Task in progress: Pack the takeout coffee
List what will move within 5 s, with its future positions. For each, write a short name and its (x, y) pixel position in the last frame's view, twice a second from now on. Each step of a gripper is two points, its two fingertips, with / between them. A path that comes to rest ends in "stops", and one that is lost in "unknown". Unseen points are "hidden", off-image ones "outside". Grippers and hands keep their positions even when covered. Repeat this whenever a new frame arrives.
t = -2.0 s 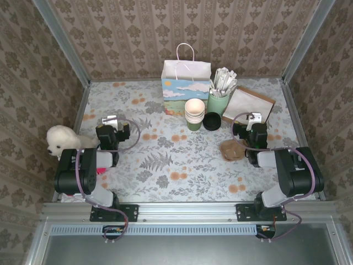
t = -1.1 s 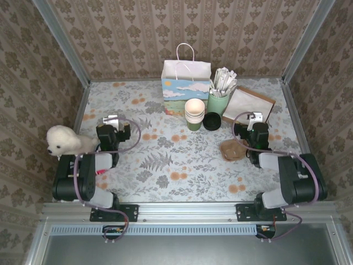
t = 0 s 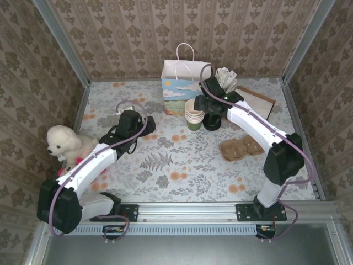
green paper cup: (195, 110) (195, 110) (194, 110) (194, 104) (199, 99) (193, 127) (183, 142) (180, 145) (181, 145) stops
robot's left gripper: (131, 128)/(149, 121) (130, 129)/(148, 123) (129, 129)/(147, 122) (129, 125)/(146, 118) (128, 126)/(145, 117) (128, 133)/(144, 124) (144, 135)/(159, 128) (149, 138)/(163, 132) (163, 142)/(177, 138) (173, 143)/(185, 142) (168, 142)/(182, 141)
robot's right gripper: (199, 104)/(212, 107) (201, 106)/(206, 106) (203, 106)/(203, 106) (204, 99)/(204, 99) (210, 95)/(211, 95) (209, 122)/(209, 122) (192, 140)/(192, 140) (184, 138)/(194, 138) (216, 117)/(229, 122) (217, 119)/(224, 119) (217, 117)/(222, 117)

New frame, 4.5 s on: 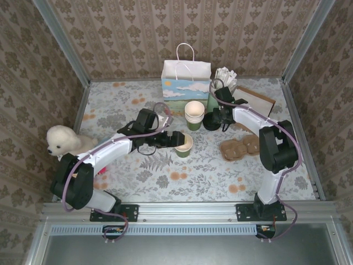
robot's left gripper: (173, 143)/(185, 142) (168, 142)/(182, 141) (166, 142)/(180, 141) (164, 142)/(179, 141) (160, 138)/(175, 137) (160, 139)/(175, 137) (160, 139)/(175, 137) (159, 139)/(175, 137) (159, 137)/(174, 136) stops
robot's right gripper: (217, 118)/(224, 119) (217, 117)/(222, 118) (217, 119)/(222, 119) (219, 118)/(222, 118) (222, 114)/(224, 114) (218, 119)/(222, 119) (220, 119)/(220, 119) (215, 117)/(220, 116) (210, 124)/(217, 122) (208, 129)/(211, 122) (206, 126)/(208, 120)

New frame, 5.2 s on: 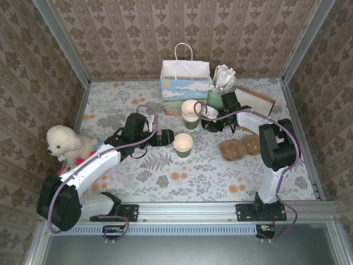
black cup lid: (210, 120) (210, 120) (210, 119) (211, 118) (201, 118) (198, 115) (198, 111) (197, 109) (197, 99) (198, 94) (198, 94)
robot's left gripper: (157, 136)/(173, 136) (157, 137)/(173, 136) (157, 136)/(173, 135) (158, 135)/(173, 134) (167, 114)/(183, 118) (177, 114)/(189, 118) (186, 112)/(194, 115) (189, 110)/(191, 110) (191, 100)/(192, 100) (192, 97)/(193, 97) (194, 96)/(195, 96)
robot's right gripper: (206, 127)/(208, 121) (206, 128)/(208, 124) (207, 126)/(207, 124) (210, 126)/(210, 125) (196, 129)/(196, 129) (194, 127)/(194, 126) (192, 124)/(192, 123) (190, 130)/(200, 112) (201, 104)/(215, 110) (200, 97)/(209, 101) (199, 96)/(205, 98)

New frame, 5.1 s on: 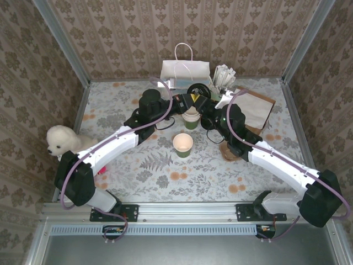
black cup lid: (199, 94) (195, 90) (187, 92) (178, 103) (175, 111) (173, 113) (172, 113) (172, 113) (172, 114) (169, 121) (169, 131)
robot's left gripper: (194, 97)/(195, 97) (189, 97)/(192, 97) (149, 100)/(165, 103) (144, 99)/(160, 104) (154, 107)/(165, 110) (160, 109)/(165, 111) (163, 111)/(167, 112) (162, 112)/(165, 112) (164, 114)/(165, 114) (158, 112)/(158, 112) (165, 138)/(165, 138)
robot's right gripper: (198, 96)/(203, 97) (197, 94)/(199, 94) (192, 86)/(194, 83) (177, 101)/(177, 101) (173, 110)/(173, 109) (171, 112)/(171, 111) (169, 112)/(168, 111) (168, 112)/(167, 111) (168, 112)/(167, 111) (179, 129)/(176, 107) (198, 136)/(216, 135)

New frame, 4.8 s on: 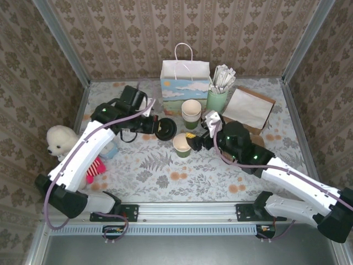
black cup lid: (165, 129) (173, 133) (181, 136) (182, 138) (182, 139) (183, 140) (183, 141) stops
robot's left gripper: (158, 127)/(158, 127) (172, 137)/(172, 137) (174, 134)/(174, 134) (174, 137)/(174, 137) (176, 138)/(176, 138) stops
robot's right gripper: (188, 133)/(205, 118) (204, 135)/(217, 141) (194, 139)/(204, 145) (192, 138)/(200, 143) (191, 138)/(199, 144) (191, 138)/(198, 143) (192, 140)/(198, 144) (192, 140)/(199, 145) (193, 141)/(198, 145) (194, 144)/(199, 147) (194, 141)/(201, 146)

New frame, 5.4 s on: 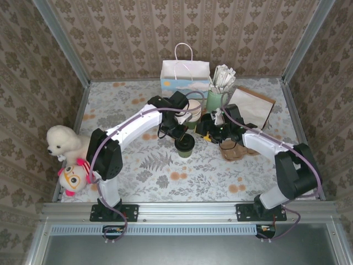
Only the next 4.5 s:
robot's left gripper: (179, 138)/(179, 138) (179, 138)/(179, 138) (179, 138)/(179, 138) (179, 138)/(179, 138) (179, 139)/(180, 139) (178, 137)/(181, 137) (161, 131)/(175, 131) (143, 145)/(161, 138) (149, 146)/(167, 139) (154, 148)/(172, 141)
robot's right gripper: (194, 132)/(201, 136) (192, 136)/(198, 141) (191, 135)/(198, 140) (185, 138)/(197, 144) (185, 141)/(196, 147) (186, 140)/(198, 146) (187, 136)/(200, 140) (181, 134)/(198, 134) (179, 141)/(197, 141) (178, 142)/(195, 143)

